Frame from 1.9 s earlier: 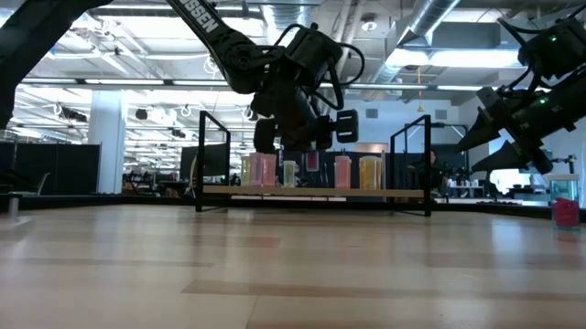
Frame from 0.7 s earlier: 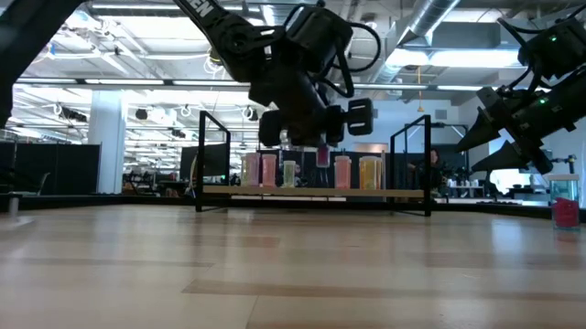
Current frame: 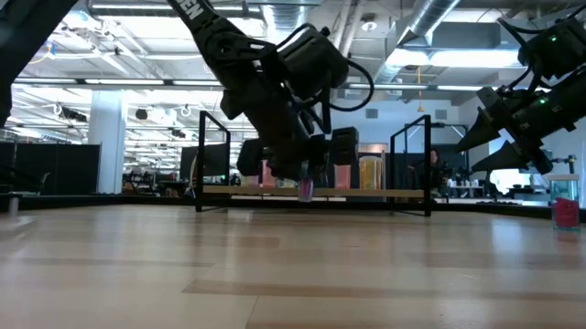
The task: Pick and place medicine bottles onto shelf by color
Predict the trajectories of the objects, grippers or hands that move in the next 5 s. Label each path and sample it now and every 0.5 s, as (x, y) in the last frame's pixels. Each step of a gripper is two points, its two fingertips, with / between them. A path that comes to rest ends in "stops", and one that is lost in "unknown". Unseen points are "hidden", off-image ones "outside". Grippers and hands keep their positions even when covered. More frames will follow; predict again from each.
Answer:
teal bottle with red label: (307, 185) (309, 194) stops
robot's left gripper: (311, 181)/(320, 180) (313, 188)/(322, 188) (310, 191)/(323, 190) (317, 173)/(333, 170) (324, 143)/(338, 139) (310, 142)/(326, 135) (296, 161)/(314, 157) (297, 161)/(318, 155) (296, 185)/(329, 176) (292, 187)/(324, 178) (298, 185)/(314, 181)

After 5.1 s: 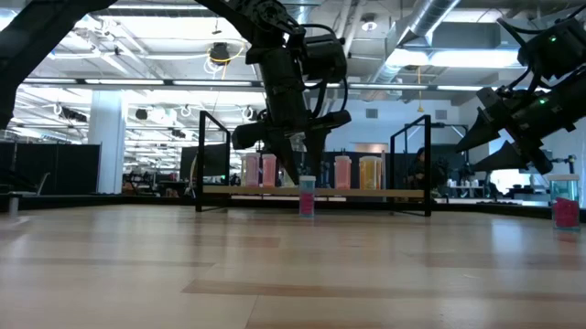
teal bottle with red label: (307, 196) (308, 196) (309, 196) (309, 189) (306, 171) (300, 168) (292, 169) (290, 170) stops
robot's left gripper: (298, 185)/(314, 181) (302, 199)/(322, 194) (301, 197)/(319, 192) (305, 196)/(317, 193) (303, 161)/(313, 159) (294, 163)/(304, 161) (287, 164)/(297, 163) (284, 168)/(294, 167) stops

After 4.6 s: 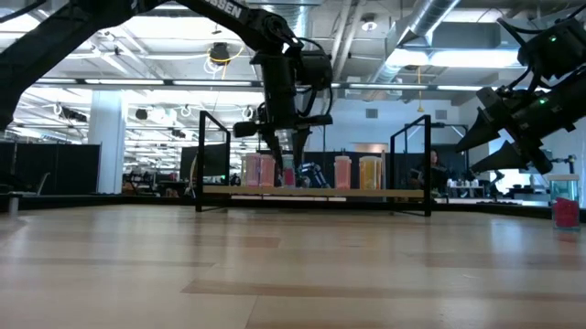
robot's left gripper: (282, 171)/(294, 169) (284, 171)/(297, 169) (293, 144)/(307, 142) (314, 82)/(329, 81) (307, 43)/(323, 39) outside (179, 26)/(191, 16) (178, 113)/(186, 101) (195, 122)/(198, 110) (180, 105)/(183, 94) (168, 112)/(171, 102)

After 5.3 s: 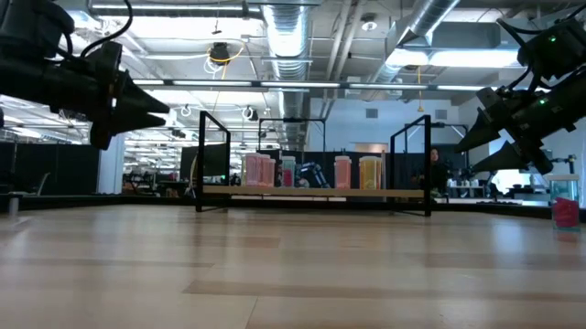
teal bottle with red label: (565, 203) (565, 203) (565, 203) (565, 203) (565, 203) (565, 203) (565, 203) (565, 203) (565, 203) (546, 200) (498, 194)
robot's right gripper: (453, 153)/(472, 173) (449, 146)/(467, 167) (437, 74)/(441, 107) (452, 95)/(472, 124) (488, 123)/(536, 135) (505, 145)/(565, 143) (521, 157)/outside (536, 191)/outside (544, 198)/outside (544, 198)/outside (540, 194)/(570, 195)

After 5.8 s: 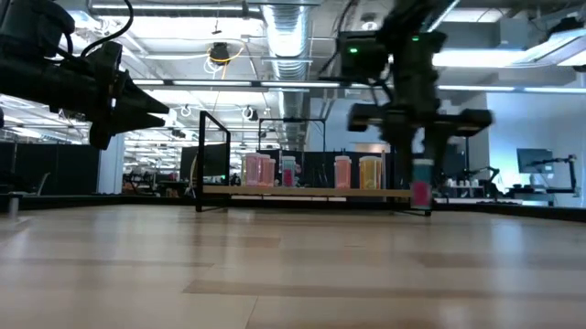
teal bottle with red label: (421, 185) (378, 190) (335, 195) (319, 196) stops
robot's right gripper: (414, 182)/(434, 183) (353, 186)/(371, 187) (324, 192)/(341, 194) (308, 195)/(326, 197) (300, 195)/(331, 198) (291, 175)/(336, 173) (302, 147)/(352, 149) (301, 150)/(351, 162) (300, 169)/(349, 178) (300, 177)/(347, 187) (297, 184)/(342, 189)

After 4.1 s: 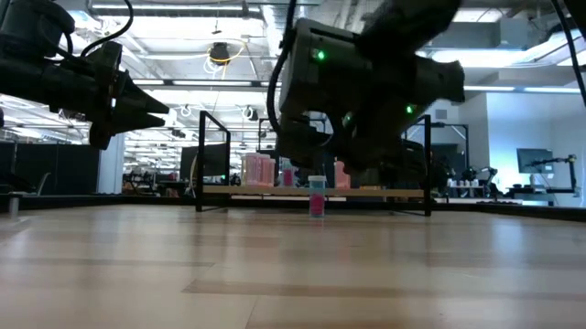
teal bottle with red label: (317, 196) (317, 196) (317, 196) (317, 196) (318, 196) (319, 196) (317, 196) (306, 181) (295, 163) (293, 161) (294, 168)
robot's right gripper: (301, 172)/(350, 181) (300, 178)/(347, 187) (297, 186)/(341, 191) (299, 189)/(338, 192) (301, 198)/(328, 201) (308, 199)/(319, 201) (305, 201)/(317, 201) (292, 187)/(304, 188) (282, 162)/(294, 163) (283, 162)/(294, 163) (285, 167)/(296, 168)

